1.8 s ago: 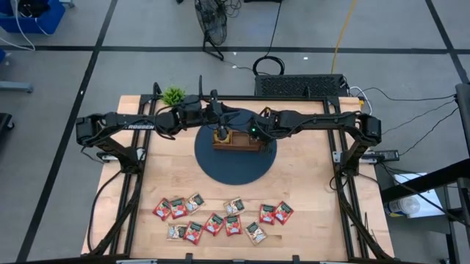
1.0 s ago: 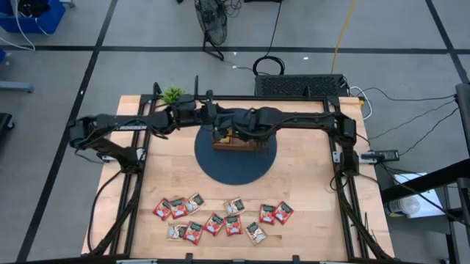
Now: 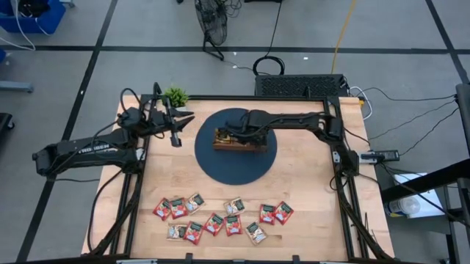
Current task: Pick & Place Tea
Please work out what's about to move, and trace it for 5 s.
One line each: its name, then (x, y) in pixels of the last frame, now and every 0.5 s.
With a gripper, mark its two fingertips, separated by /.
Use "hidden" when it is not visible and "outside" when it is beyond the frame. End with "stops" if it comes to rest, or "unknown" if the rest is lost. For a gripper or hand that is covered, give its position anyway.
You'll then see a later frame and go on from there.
robot's right gripper: (263, 138)/(263, 138) (259, 134)/(259, 134) (256, 132)/(256, 132) (256, 131)/(256, 129) (255, 140)/(255, 140) (258, 145)/(258, 145) (256, 140)/(256, 140) (253, 138)/(253, 138) (256, 143)/(256, 143) (256, 140)/(256, 140) (254, 139)/(254, 139)

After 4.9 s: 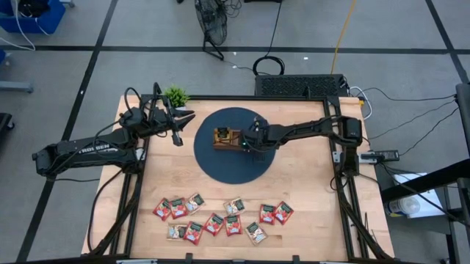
beige tea packet: (256, 233) (256, 233) (256, 233) (256, 233) (256, 233) (256, 233) (255, 233) (256, 225) (258, 207) (257, 175) (246, 160)
red tea packet: (283, 213) (283, 213) (283, 213) (283, 213) (283, 213) (283, 213) (283, 213) (284, 213) (290, 213) stops
robot's right gripper: (254, 140)/(254, 140) (252, 133)/(252, 133) (254, 173)/(254, 173) (271, 249)/(263, 237) (268, 246)/(262, 238) (265, 242)/(260, 235) (263, 237)/(259, 231) (264, 230)/(264, 230) (261, 208)/(261, 208) (258, 179)/(258, 179) (255, 156)/(255, 156)

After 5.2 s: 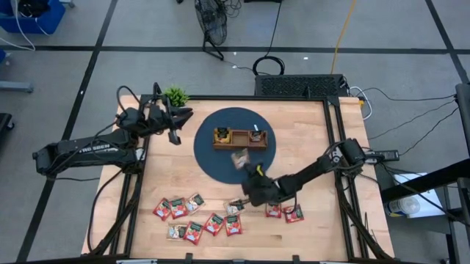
beige tea packet: (241, 158) (228, 155) (228, 144) (228, 133) (227, 131) (224, 130) (230, 134) (241, 146) (249, 153) (250, 156) (251, 157)
robot's left gripper: (194, 110)/(195, 113) (197, 115)/(197, 117) (213, 128)/(213, 134) (222, 124)/(224, 133) (222, 121)/(223, 126) (225, 128)/(225, 128) (222, 134)/(222, 134) (242, 146)/(242, 146) (253, 155)/(253, 155) (253, 160)/(253, 160) (253, 160)/(253, 160)
robot's right gripper: (244, 164)/(244, 164) (233, 156)/(233, 156) (230, 141)/(230, 141) (231, 133)/(231, 133) (231, 133)/(231, 133) (229, 139)/(229, 139) (237, 145)/(237, 145) (247, 135)/(247, 133) (255, 157)/(255, 146) (255, 160)/(255, 151) (253, 162)/(253, 156)

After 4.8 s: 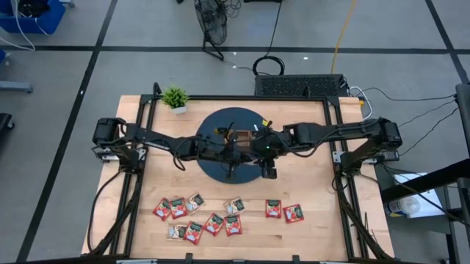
beige tea packet: (251, 157) (250, 158) (253, 148) (254, 142) (254, 140) stops
robot's left gripper: (253, 160)/(253, 160) (252, 161)/(252, 162) (244, 151)/(244, 154) (235, 148)/(235, 151) (235, 142)/(235, 144) (235, 141)/(235, 144) (235, 141)/(235, 144) (235, 141)/(235, 144) (235, 141)/(235, 144) (235, 141)/(235, 144) (229, 163)/(229, 166)
robot's right gripper: (253, 163)/(253, 155) (250, 163)/(250, 163) (257, 144)/(257, 144) (256, 135)/(256, 135) (258, 137)/(258, 137) (257, 137)/(257, 137) (255, 138)/(255, 138) (255, 137)/(256, 135) (254, 137)/(255, 130) (246, 161)/(245, 152) (249, 208)/(245, 200)

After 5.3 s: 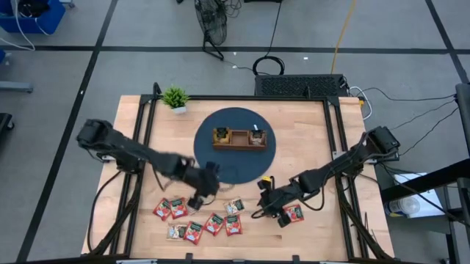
beige tea packet: (234, 206) (234, 206) (234, 206) (234, 206) (236, 207) (237, 200) (233, 182) (229, 162) (228, 158) stops
robot's left gripper: (218, 191)/(217, 194) (224, 209)/(222, 211) (227, 202)/(226, 204) (225, 204)/(220, 210) (230, 203)/(226, 208) (230, 202)/(230, 202) (227, 180)/(227, 180) (225, 164)/(225, 164) (224, 161)/(224, 161) stops
robot's right gripper: (261, 214)/(257, 207) (260, 201)/(258, 194) (260, 201)/(258, 194) (260, 201)/(258, 194) (259, 201)/(257, 195) (259, 201)/(257, 195) (251, 194)/(251, 187) (248, 162)/(249, 156) (239, 158)/(238, 152) (235, 161)/(233, 154) (233, 156)/(233, 152)

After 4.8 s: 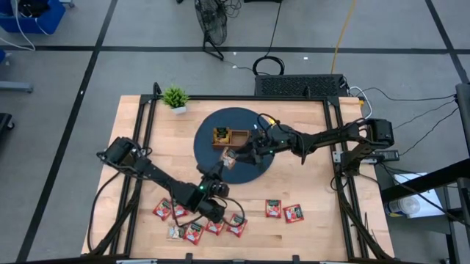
beige tea packet: (228, 158) (229, 156) (235, 146) (249, 137) (255, 137) (256, 137) (256, 137) (256, 137) (256, 137) hidden hidden
robot's left gripper: (224, 160)/(224, 160) (225, 159)/(225, 159) (235, 171)/(235, 172) (237, 178)/(237, 179) (239, 175)/(239, 177) (241, 177)/(241, 179) stops
robot's right gripper: (234, 159)/(233, 153) (233, 154)/(233, 154) (239, 139)/(239, 139) (253, 135)/(253, 135) (260, 135)/(260, 135) (258, 137)/(258, 137) (260, 135)/(260, 135) (260, 131)/(261, 128) (254, 140)/(254, 140) stops

